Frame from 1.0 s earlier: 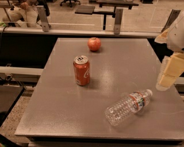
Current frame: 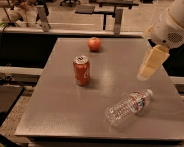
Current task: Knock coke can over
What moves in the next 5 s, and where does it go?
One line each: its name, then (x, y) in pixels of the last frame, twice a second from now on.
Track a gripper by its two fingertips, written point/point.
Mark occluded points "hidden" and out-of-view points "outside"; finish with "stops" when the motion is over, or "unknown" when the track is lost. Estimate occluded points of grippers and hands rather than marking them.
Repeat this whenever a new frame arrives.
red coke can: (82, 71) (82, 71) (82, 71) (82, 71) (82, 71) (82, 71) (82, 71) (85, 68) (92, 59) (99, 56) (105, 60)
robot gripper: (142, 77)/(144, 36) (121, 72)/(128, 35) (101, 71)/(113, 37) (87, 75)/(99, 41) (79, 80)/(92, 46) (74, 82)/(87, 50) (74, 76)/(83, 55) (77, 69)/(83, 56) (85, 60)/(89, 48) (92, 58)/(95, 47) (99, 64)/(100, 52)

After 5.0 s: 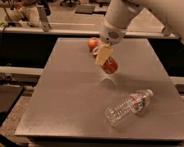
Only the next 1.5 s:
red coke can: (105, 60) (108, 64) (107, 67) (106, 69)
robot gripper: (99, 64)/(100, 52) (102, 69)/(102, 57) (102, 73)/(102, 61) (101, 76)/(101, 63)

